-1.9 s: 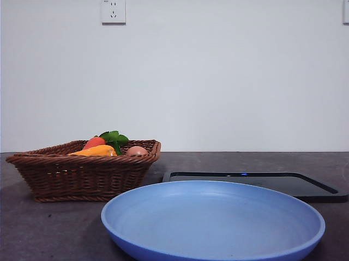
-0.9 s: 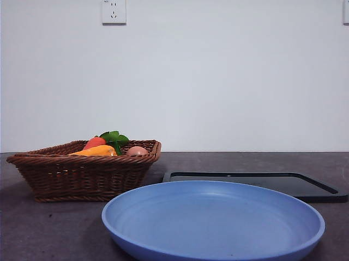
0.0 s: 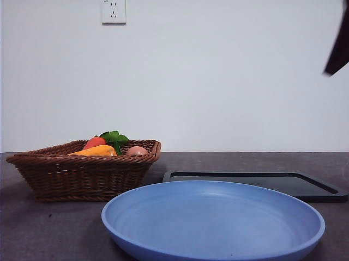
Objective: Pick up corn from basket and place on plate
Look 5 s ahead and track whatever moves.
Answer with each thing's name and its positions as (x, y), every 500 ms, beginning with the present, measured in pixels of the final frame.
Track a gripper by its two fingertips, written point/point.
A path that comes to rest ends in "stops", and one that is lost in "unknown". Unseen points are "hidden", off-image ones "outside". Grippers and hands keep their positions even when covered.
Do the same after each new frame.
blue plate: (213, 223) (213, 223) (215, 222) (231, 153) (249, 50) (251, 45) (255, 55) (232, 115) (210, 131) (207, 134) (207, 133)
orange corn cob: (91, 157) (91, 157) (91, 157) (91, 157) (90, 157) (90, 158) (88, 152) (111, 79) (172, 94) (187, 120) (190, 119)
left gripper: outside outside outside (14, 79)/(50, 54) (67, 123)/(99, 120) (70, 150)/(100, 151) (73, 153)/(101, 158) (94, 81)/(128, 82) (151, 96)/(192, 98) (170, 120)/(210, 122) (169, 115)/(211, 110)
right gripper: (327, 74)/(348, 88) (270, 177)/(297, 192) (276, 203)/(281, 205) (289, 133)/(294, 135) (310, 46)/(316, 49) (313, 40)/(319, 43) (318, 46)/(324, 49) (295, 101)/(299, 103) (272, 123)/(276, 125) (269, 123)/(273, 125) (269, 123)/(273, 125)

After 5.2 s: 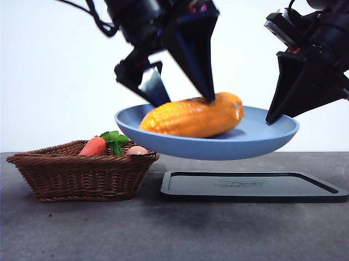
blue plate: (207, 131) (220, 132) (244, 144) (253, 161) (250, 173) stops
orange corn cob: (192, 116) (225, 125) (248, 140) (254, 157) (251, 168) stops
left gripper: (168, 110)/(211, 102) (182, 76)/(221, 52) (185, 62)/(224, 35) (185, 62)/(225, 35) (186, 62)/(226, 34) (187, 62)/(226, 34) (185, 63)/(222, 37) (192, 56)/(201, 51) (203, 50)/(209, 47) (228, 28)/(233, 23) outside
right gripper: (268, 123)/(272, 125) (279, 124)/(283, 126) (299, 137)/(303, 139) (302, 157)/(306, 158) (299, 171)/(302, 172) (295, 165)/(316, 176) (320, 63)/(342, 80) outside outside outside outside

